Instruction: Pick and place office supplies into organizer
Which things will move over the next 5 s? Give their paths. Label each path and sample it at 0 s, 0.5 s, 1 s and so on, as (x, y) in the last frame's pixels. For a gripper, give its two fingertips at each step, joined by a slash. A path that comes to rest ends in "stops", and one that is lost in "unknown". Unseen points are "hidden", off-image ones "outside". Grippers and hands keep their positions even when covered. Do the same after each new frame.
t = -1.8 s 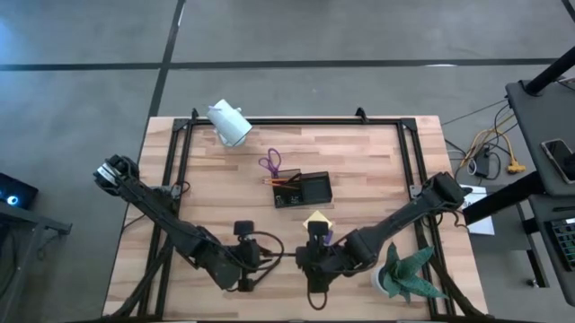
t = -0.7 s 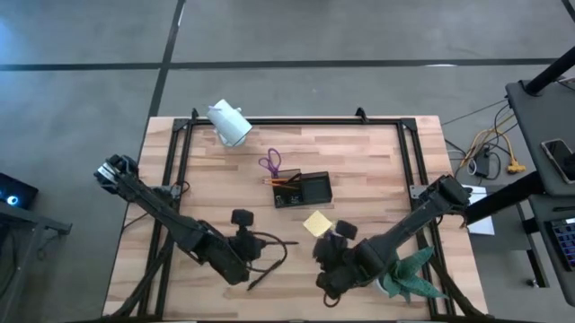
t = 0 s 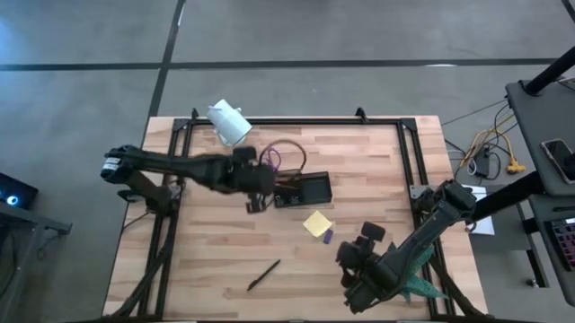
black pen: (264, 275) (264, 275) (264, 275) (264, 275) (264, 275) (264, 275) (264, 275) (264, 275) (264, 274) (265, 272) (271, 264)
robot's left gripper: (264, 178)/(265, 180) (266, 174)/(266, 176) (274, 172)/(274, 175) (276, 169)/(276, 175) (256, 202)/(257, 211) (242, 257)/(246, 264) (252, 272)/(257, 279) (252, 277)/(257, 284) (249, 281)/(252, 284) (250, 279)/(251, 280) (261, 266)/(261, 267)
robot's right gripper: (350, 250)/(353, 242) (347, 227)/(350, 222) (344, 216)/(346, 213) (342, 215)/(345, 211) (335, 216)/(337, 212) (324, 221)/(325, 217) (333, 223)/(333, 219) (339, 224)/(340, 220) stops

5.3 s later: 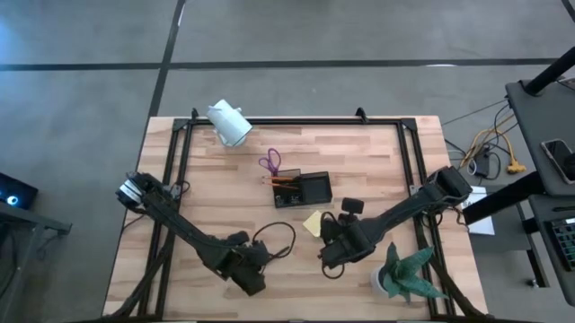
robot's left gripper: (260, 264)/(260, 264) (266, 275)/(266, 275) (227, 257)/(227, 257) (217, 247)/(217, 247) (213, 218)/(213, 219) (178, 203)/(168, 212) (165, 224)/(153, 233) (153, 226)/(141, 235) (139, 230)/(126, 237) (135, 229)/(122, 236) (134, 229)/(122, 237)
robot's right gripper: (339, 225)/(340, 221) (329, 232)/(330, 230) (337, 228)/(337, 226) (334, 221)/(334, 219) (331, 213)/(331, 211) stops

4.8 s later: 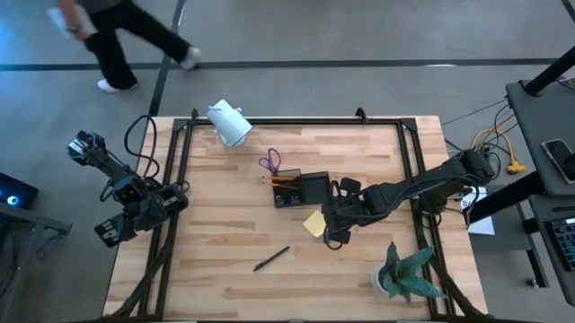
black pen: (271, 258) (271, 258) (271, 258) (268, 251) (266, 245) (264, 243) (262, 245) (262, 247) (263, 252) (268, 234) (273, 190)
robot's left gripper: (134, 229)/(121, 236) (197, 208)/(189, 218) (250, 236)/(252, 240) (272, 258)/(272, 262) (270, 258)/(271, 263) (259, 240)/(260, 245) (252, 249)/(253, 253) (248, 253)/(249, 255) (249, 256)/(249, 256) (256, 240)/(256, 240) (251, 188)/(251, 188)

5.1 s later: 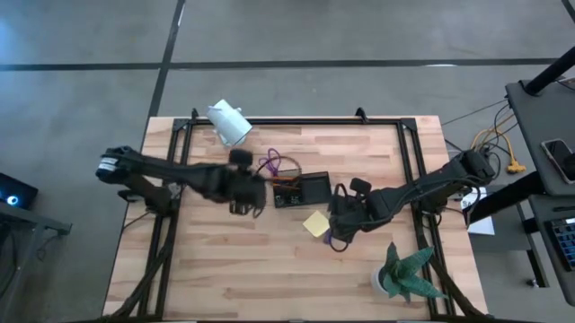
black pen: (274, 180) (281, 191) (290, 196) (296, 198) (287, 180) stops
robot's left gripper: (252, 179)/(252, 179) (261, 169)/(261, 169) (271, 170)/(270, 172) (280, 179)/(278, 187) (274, 217)/(267, 225) (182, 197)/(166, 203) (150, 197)/(134, 205) (149, 202)/(133, 209) (156, 206)/(140, 213) (169, 213)/(153, 219) (167, 212)/(151, 218)
robot's right gripper: (340, 208)/(341, 207) (343, 210)/(344, 209) (343, 210)/(343, 208) (343, 210)/(344, 208) (333, 213)/(333, 211) (327, 215)/(328, 213) (326, 214)/(326, 212) (300, 236)/(300, 235) (350, 206)/(346, 205) (348, 209)/(345, 207) (342, 201)/(330, 195)

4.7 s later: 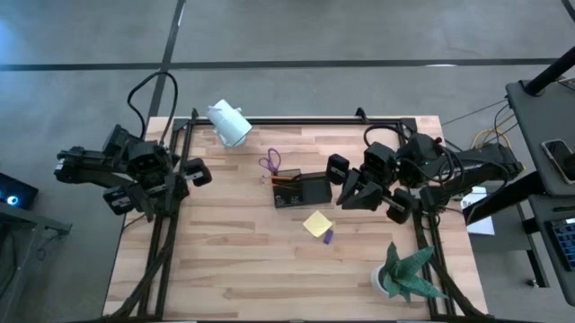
robot's left gripper: (168, 213)/(152, 218) (169, 213)/(154, 219) (181, 215)/(166, 221) (192, 212)/(177, 218) (199, 206)/(185, 212) (204, 204)/(190, 210) (204, 204)/(190, 210) (206, 193)/(192, 200) (209, 188)/(196, 195) stops
robot's right gripper: (341, 204)/(338, 201) (351, 207)/(334, 198) (406, 220)/(382, 209) (472, 231)/(445, 224) (488, 229)/(461, 222) (493, 228)/(466, 221) (493, 227)/(466, 221) (394, 181)/(374, 169) (375, 160)/(359, 147) (362, 152)/(350, 139) (359, 149)/(348, 136)

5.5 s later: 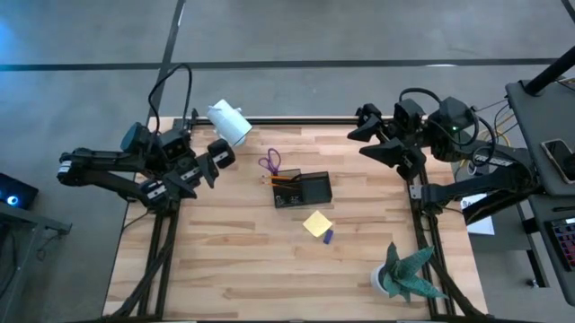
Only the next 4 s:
robot's left gripper: (211, 186)/(198, 194) (215, 179)/(205, 191) (215, 179)/(206, 191) (218, 180)/(208, 192) (244, 168)/(236, 179) (264, 161)/(266, 170) (256, 192)/(257, 201) (254, 200)/(254, 210) (249, 200)/(249, 209)
robot's right gripper: (359, 149)/(348, 137) (359, 150)/(348, 136) (359, 150)/(348, 136) (359, 150)/(349, 136) (360, 150)/(349, 136) (338, 162)/(329, 150) (335, 206)/(337, 193) (324, 241)/(323, 229) (316, 249)/(316, 237)

